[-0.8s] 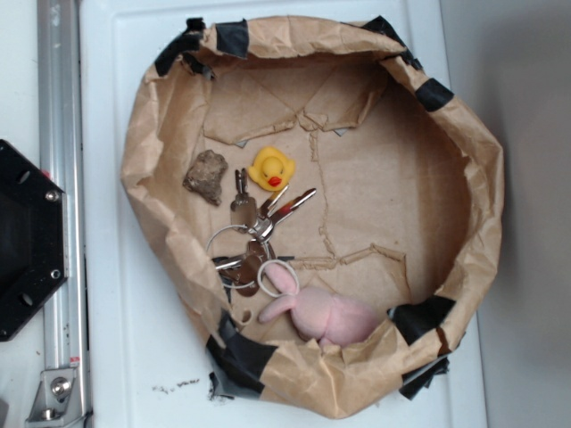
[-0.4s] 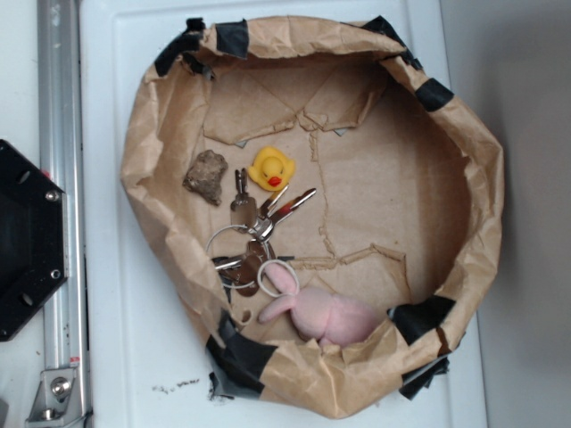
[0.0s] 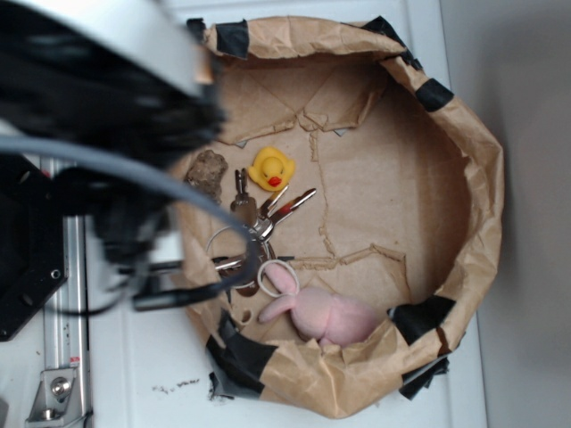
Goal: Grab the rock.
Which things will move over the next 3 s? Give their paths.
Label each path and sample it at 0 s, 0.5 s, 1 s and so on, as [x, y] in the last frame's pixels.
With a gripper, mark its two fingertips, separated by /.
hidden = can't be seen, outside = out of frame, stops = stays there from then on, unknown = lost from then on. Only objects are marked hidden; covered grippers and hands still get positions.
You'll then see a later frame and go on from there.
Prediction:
robot's right gripper: [132, 98]/[152, 226] [228, 121]/[238, 209] [215, 129]/[212, 207] [207, 122]/[204, 197] [209, 139]/[207, 199] [201, 141]/[207, 202] [253, 135]/[297, 211]

